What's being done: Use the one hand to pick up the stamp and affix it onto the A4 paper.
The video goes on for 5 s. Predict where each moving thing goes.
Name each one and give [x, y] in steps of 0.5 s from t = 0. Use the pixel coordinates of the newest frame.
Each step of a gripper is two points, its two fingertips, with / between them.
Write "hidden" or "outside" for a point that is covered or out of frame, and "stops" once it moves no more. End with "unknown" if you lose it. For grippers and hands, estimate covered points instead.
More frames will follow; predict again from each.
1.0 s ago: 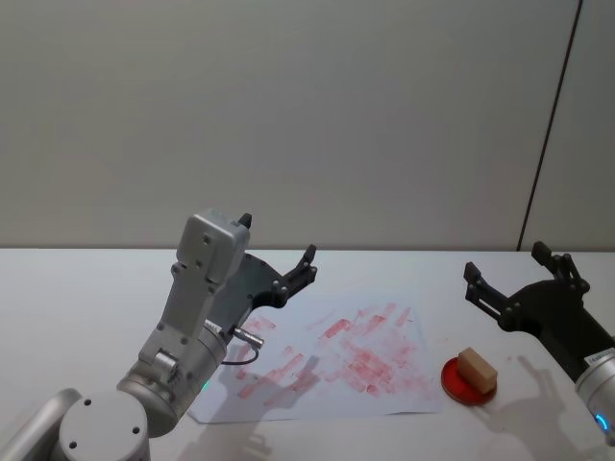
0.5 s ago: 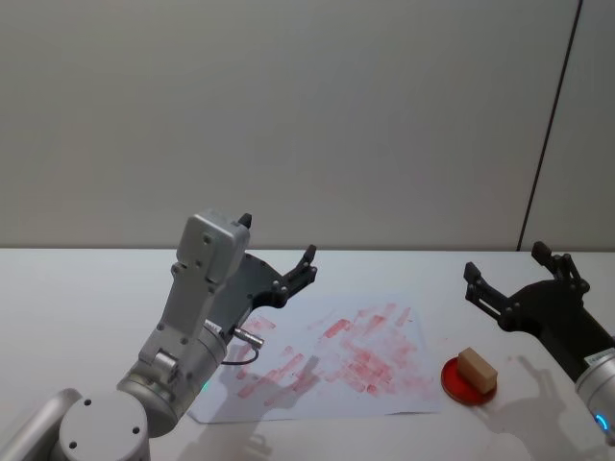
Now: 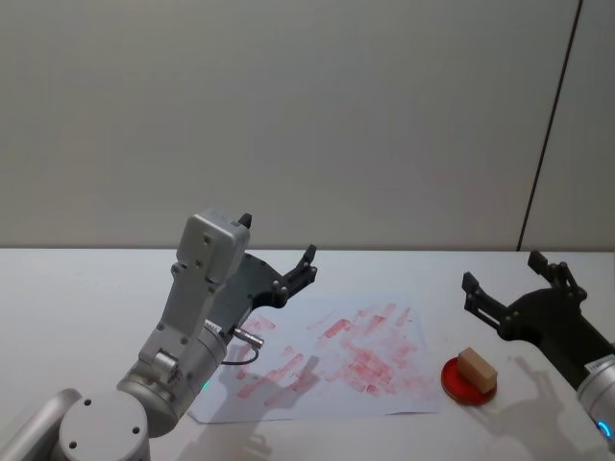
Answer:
wooden block stamp: [477, 371] [477, 371] [477, 371] [477, 371] [476, 369] [476, 362] [446, 334] [415, 330] [397, 341] [394, 344] [396, 337]
robot's right gripper: [469, 280]/[531, 259] [468, 318]/[525, 293] [462, 352]/[514, 324] [454, 369]/[499, 343] [463, 369]/[484, 356] [467, 361]/[478, 354] [439, 328]/[450, 321] [406, 325]/[417, 318] [388, 340]/[398, 333] [386, 347]/[395, 340] [385, 350]/[395, 342]

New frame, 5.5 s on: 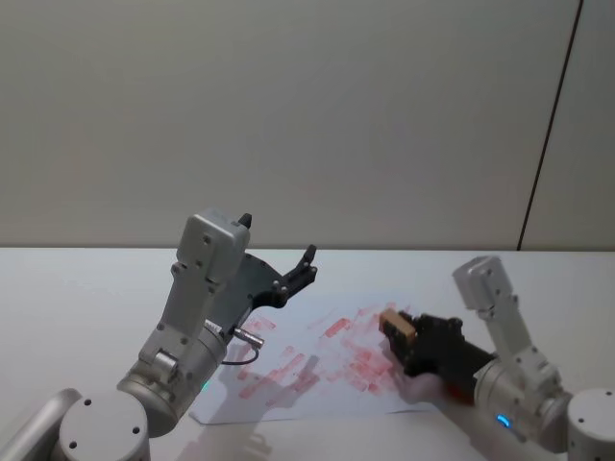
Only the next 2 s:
wooden block stamp: [397, 329] [423, 336] [450, 342] [467, 354] [469, 366]
robot's right gripper: [389, 328]/[399, 321] [416, 301]/[427, 295] [447, 328]/[458, 321] [460, 353]/[471, 345] [457, 368]/[473, 356]

